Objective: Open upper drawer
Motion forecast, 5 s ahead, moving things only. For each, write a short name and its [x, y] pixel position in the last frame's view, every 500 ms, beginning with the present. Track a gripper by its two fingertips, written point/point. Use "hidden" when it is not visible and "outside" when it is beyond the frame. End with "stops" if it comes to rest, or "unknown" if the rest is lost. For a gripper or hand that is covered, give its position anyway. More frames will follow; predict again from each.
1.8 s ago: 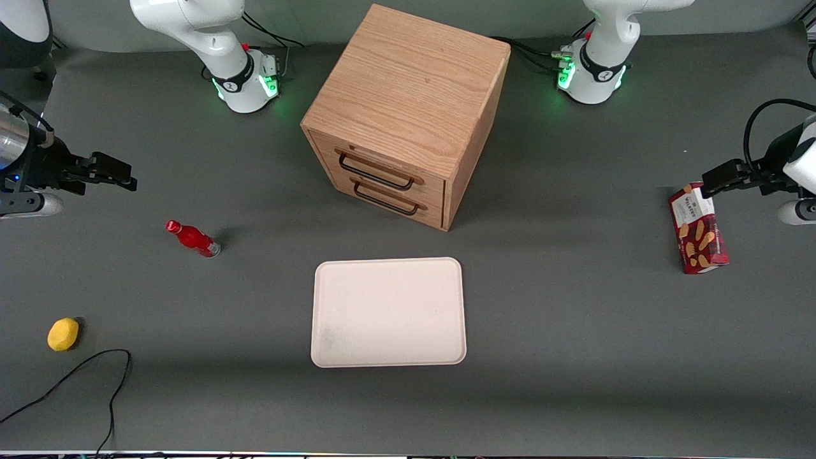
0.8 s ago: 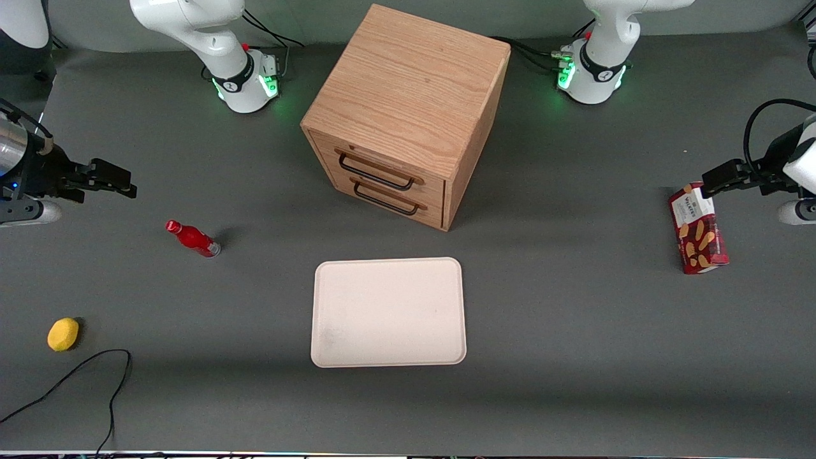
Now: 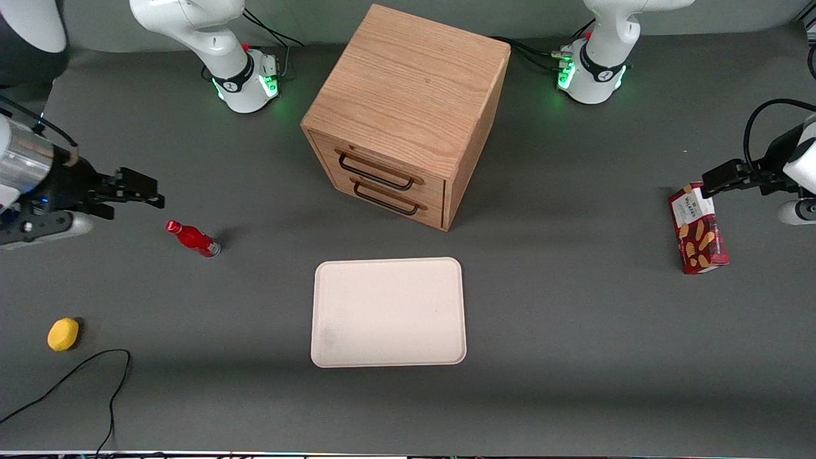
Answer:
gripper: [116, 214]/[162, 204] [195, 226]/[233, 196] [257, 218]/[281, 178] [298, 210]/[319, 170] [330, 210]/[345, 170] [350, 204]/[363, 165] [354, 201]/[367, 164] [356, 201]/[369, 164] [360, 202]/[372, 166] [363, 205]/[376, 169] [366, 209]/[379, 173]

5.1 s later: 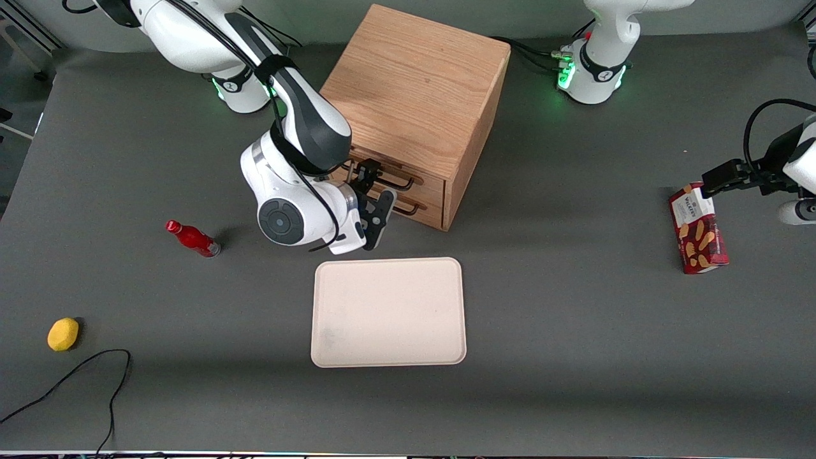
wooden upper drawer with black handle: [400, 130] [398, 134] [395, 140] [391, 148] [386, 159] [382, 167] [377, 177] [373, 185] [370, 191] [367, 197] [364, 202]
gripper: [366, 209]/[379, 173] [365, 210]/[378, 175] [361, 220]/[375, 184] [355, 231]/[369, 196] [345, 242]/[360, 207] [340, 253]/[356, 217] [333, 266]/[349, 230] [326, 275]/[342, 238] [321, 284]/[337, 247] [322, 289]/[338, 253] [316, 298]/[333, 261]

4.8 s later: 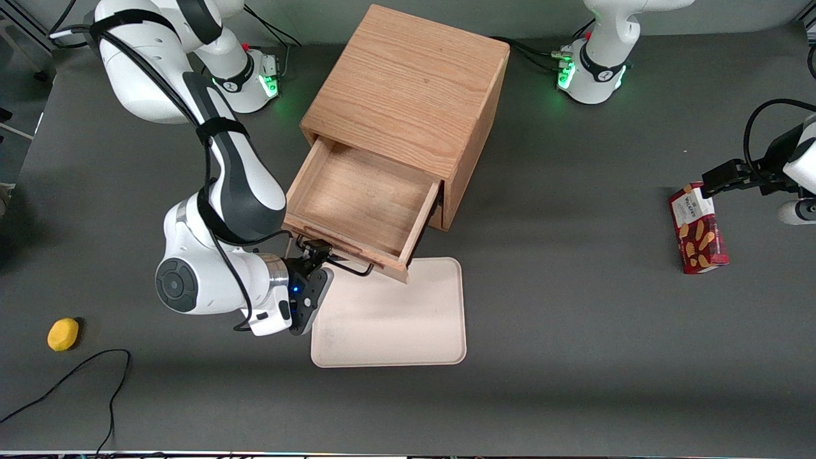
wooden upper drawer with black handle: [365, 200] [362, 206] [359, 211] [358, 215] stops
gripper: [317, 294]/[334, 258] [313, 301]/[330, 265] [309, 306]/[327, 270] [303, 312]/[322, 275] [302, 313]/[321, 277] [301, 316]/[320, 279] [299, 318]/[319, 281] [275, 319]/[296, 279] [196, 292]/[224, 251] [131, 241]/[168, 211] [98, 222]/[142, 215]

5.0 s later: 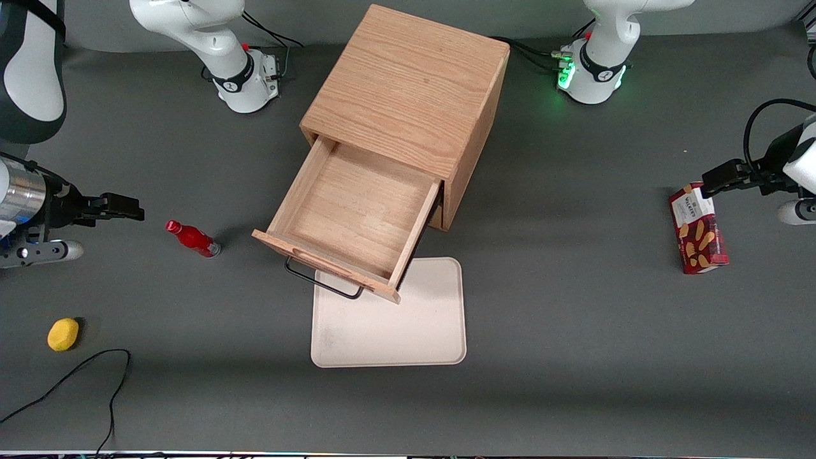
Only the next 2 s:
gripper: [98, 222]/[142, 216] [94, 200]/[138, 196] [87, 189]/[131, 185] [62, 190]/[111, 187] [65, 193]/[113, 191]

